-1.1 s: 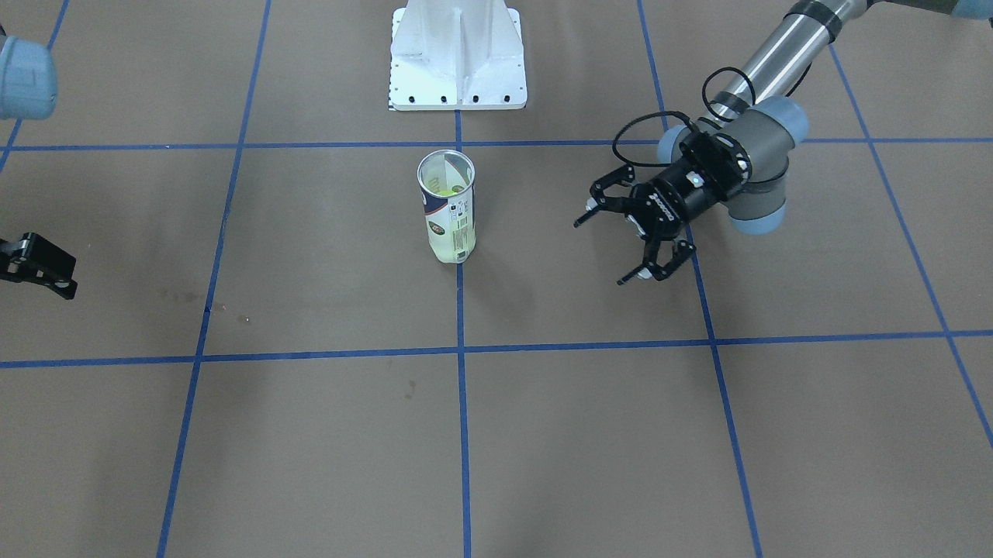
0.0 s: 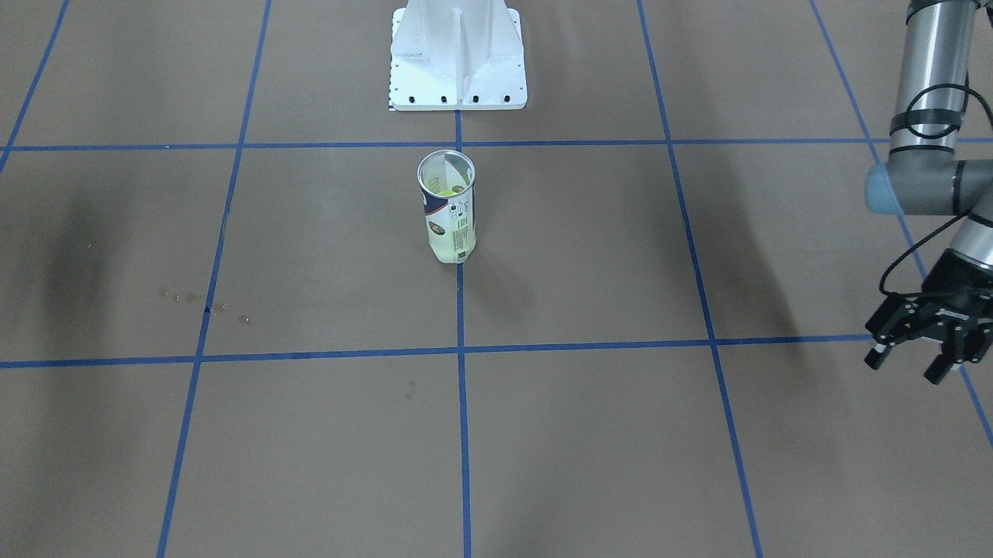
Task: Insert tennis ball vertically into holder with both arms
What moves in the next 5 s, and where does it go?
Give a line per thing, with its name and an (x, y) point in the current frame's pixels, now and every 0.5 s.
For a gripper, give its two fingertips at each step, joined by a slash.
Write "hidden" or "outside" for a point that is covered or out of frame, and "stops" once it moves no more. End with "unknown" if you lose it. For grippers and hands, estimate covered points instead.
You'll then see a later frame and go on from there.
robot's left gripper: (952, 378)/(896, 367) outside/(975, 340) outside outside/(980, 207) outside/(974, 188) outside outside outside outside outside outside

